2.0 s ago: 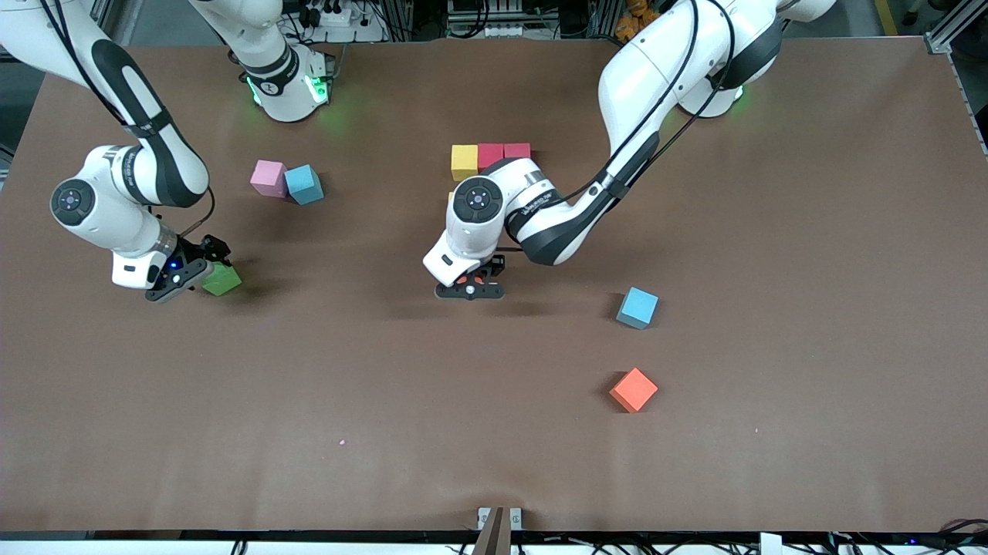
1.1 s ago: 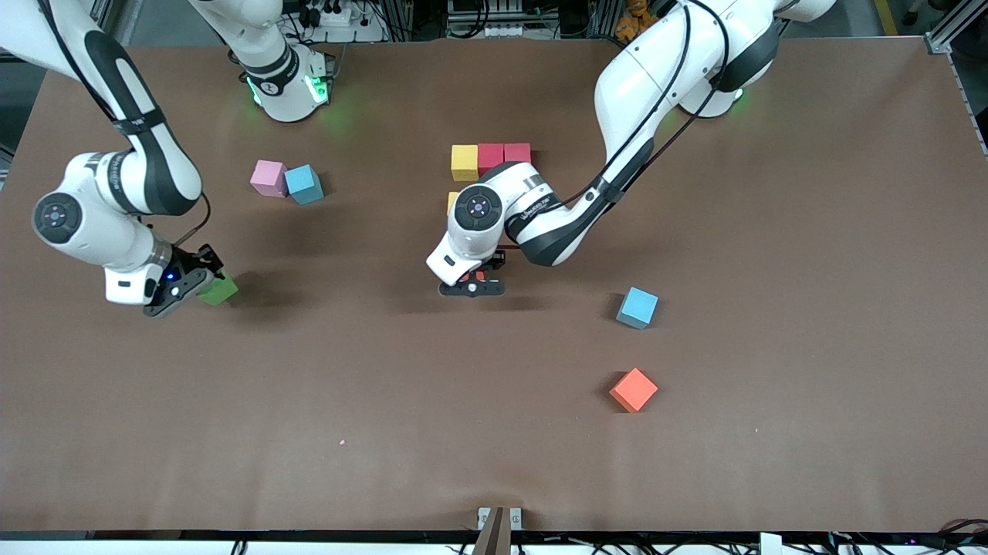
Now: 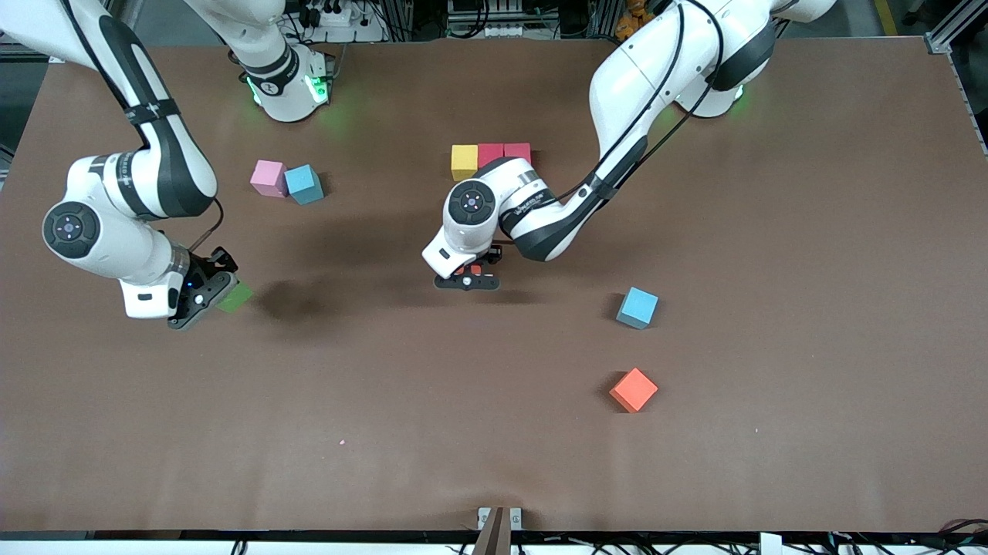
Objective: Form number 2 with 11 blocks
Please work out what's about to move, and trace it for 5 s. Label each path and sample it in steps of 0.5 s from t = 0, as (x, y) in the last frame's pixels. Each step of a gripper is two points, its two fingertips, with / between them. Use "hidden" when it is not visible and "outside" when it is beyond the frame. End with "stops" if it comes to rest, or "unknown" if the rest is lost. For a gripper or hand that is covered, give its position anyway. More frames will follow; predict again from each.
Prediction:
green block: (233, 294) (234, 295) (235, 296) (268, 295) (304, 295) (351, 288) (424, 267) (486, 256) (498, 262) stops
robot's left gripper: (453, 262)/(477, 263) (452, 261)/(479, 262) (445, 256)/(483, 258) (432, 254)/(473, 258) (475, 290)/(519, 287) (584, 333)/(627, 317) (657, 328)/(695, 302) (658, 326)/(683, 288) (660, 330)/(682, 292) (640, 330)/(658, 293) (633, 327)/(651, 291)
robot's right gripper: (214, 299)/(233, 281) (216, 300)/(235, 283) (215, 301)/(234, 284) (237, 303)/(257, 285) (290, 298)/(308, 279) (337, 294)/(353, 273) (420, 268)/(430, 246) (483, 261)/(490, 239) (498, 267)/(503, 246) (501, 276)/(505, 255) (497, 274)/(499, 253)

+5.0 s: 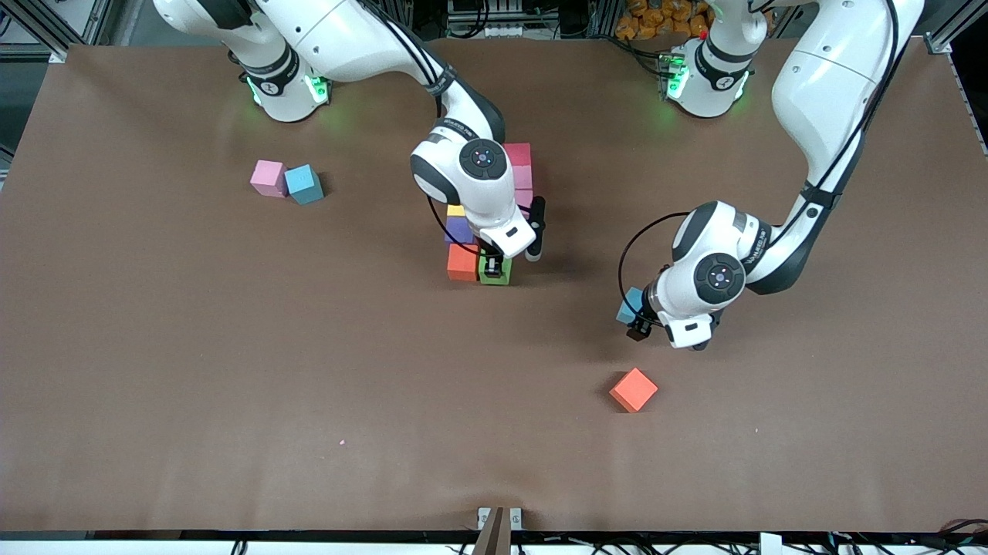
light blue block: (638, 307) (638, 307) (638, 307) (638, 307) (637, 308) (635, 314) (635, 316) (636, 319) (634, 319) (623, 313) (589, 299)
robot's left gripper: (633, 327)/(651, 291) (628, 320)/(647, 285) (627, 320)/(645, 287) (625, 322)/(642, 290) (626, 324)/(640, 297) (629, 328)/(642, 302) (632, 331)/(643, 309) (638, 335)/(649, 312) (629, 333)/(640, 309) (622, 327)/(630, 303) (581, 309)/(586, 285)
robot's right gripper: (497, 274)/(499, 253) (495, 272)/(498, 251) (494, 271)/(496, 250) (492, 271)/(494, 250) (491, 270)/(492, 250) (491, 270)/(492, 250) (490, 270)/(491, 249) (490, 270)/(491, 249) (490, 276)/(491, 240) (482, 267)/(484, 229) (372, 281)/(390, 238)

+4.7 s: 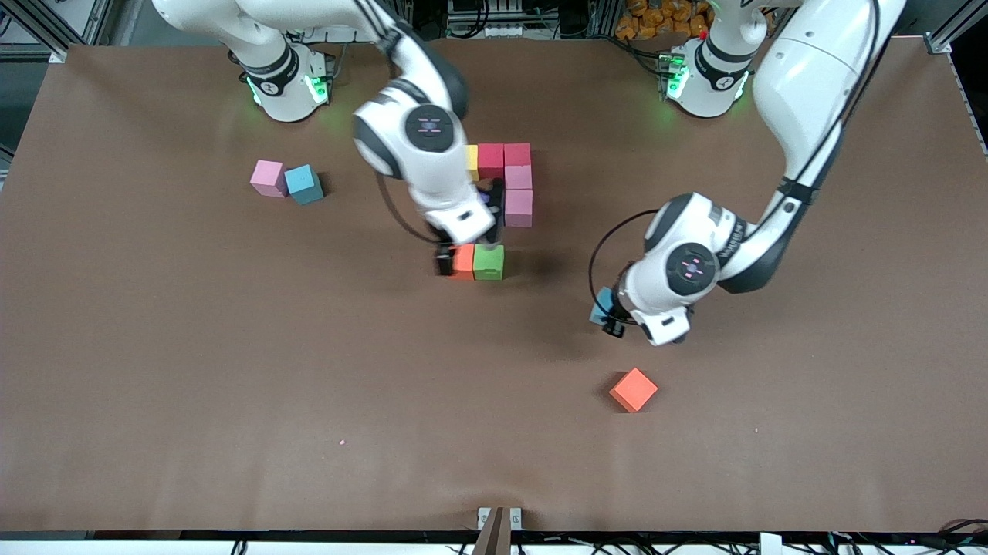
light blue block: (610, 307) (572, 293) (544, 284) (528, 273) (524, 270) (521, 266) stops
robot's left gripper: (607, 321)/(614, 297) (570, 303)/(572, 279) (543, 297)/(542, 273) (528, 285)/(525, 261) (524, 281)/(522, 258) (521, 280)/(519, 257) (517, 276)/(515, 253) (517, 276)/(515, 252) (517, 284)/(514, 245) (521, 286)/(519, 245) (547, 309)/(549, 266)
robot's right gripper: (450, 270)/(457, 230) (307, 286)/(339, 243) (147, 280)/(210, 255) (95, 258)/(160, 243) (93, 247)/(154, 233) (62, 244)/(127, 233) (61, 240)/(126, 230) (54, 240)/(118, 231) (45, 241)/(111, 231) (42, 240)/(109, 231) (29, 238)/(96, 230)

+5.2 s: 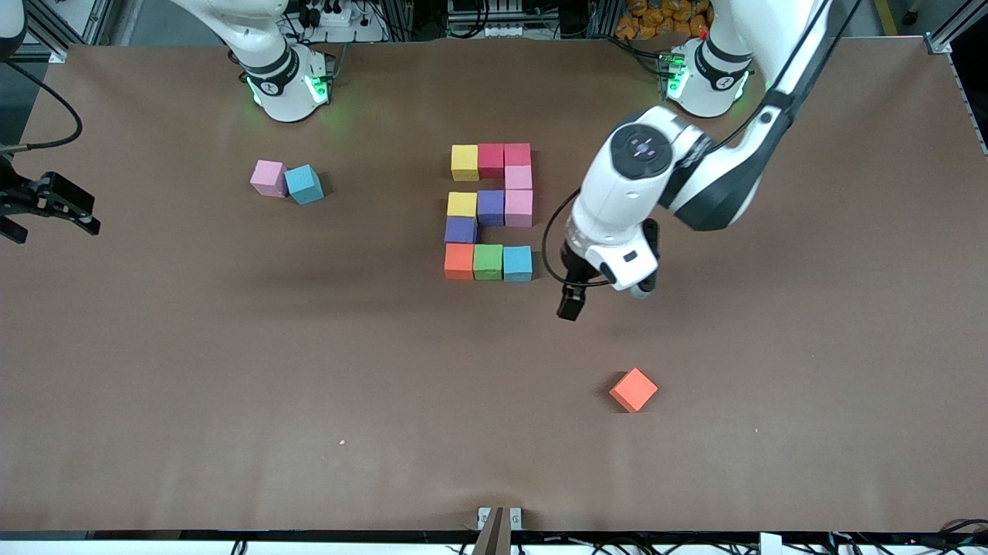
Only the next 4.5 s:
robot's left gripper: (562, 313)/(568, 270) (632, 311)/(660, 270) (744, 294)/(795, 269) (812, 246)/(874, 230) (820, 209)/(887, 194) (828, 214)/(893, 197) (832, 214)/(898, 200) (814, 221)/(878, 210) (787, 213)/(850, 206) (801, 208)/(866, 203)
robot's right gripper: (29, 238)/(96, 230) (38, 233)/(104, 223) (41, 231)/(106, 225) (45, 222)/(109, 216) stops

